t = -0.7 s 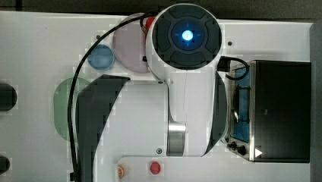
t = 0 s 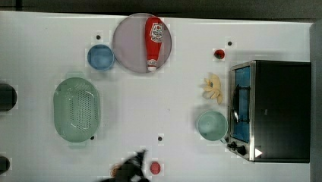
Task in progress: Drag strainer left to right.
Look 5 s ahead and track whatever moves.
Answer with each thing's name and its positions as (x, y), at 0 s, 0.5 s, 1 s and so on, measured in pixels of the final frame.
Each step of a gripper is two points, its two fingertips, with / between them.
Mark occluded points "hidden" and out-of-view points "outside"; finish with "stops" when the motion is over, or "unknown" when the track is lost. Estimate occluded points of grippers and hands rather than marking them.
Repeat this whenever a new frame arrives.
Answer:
green oval strainer: (77, 110) (77, 110) (77, 110) (77, 110) (78, 110) (80, 109) (85, 108) (101, 108) (119, 107) (136, 105) (154, 105)
gripper: outside/(140, 163) (104, 139)/(77, 119) (81, 137)/(67, 116) (69, 129)/(63, 107) (87, 130)/(85, 111) (93, 124)/(91, 104) (105, 122)/(104, 102) (115, 121)/(116, 101) (133, 117)/(135, 98) (148, 118)/(150, 98) (164, 117)/(164, 98)

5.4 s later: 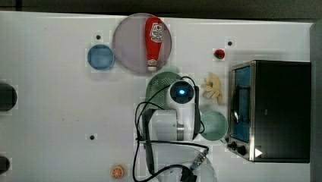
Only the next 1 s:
green oval strainer: (168, 105) (178, 107) (179, 107)
gripper: (176, 119)/(178, 99) (188, 119)/(190, 99) (189, 117)/(185, 96)

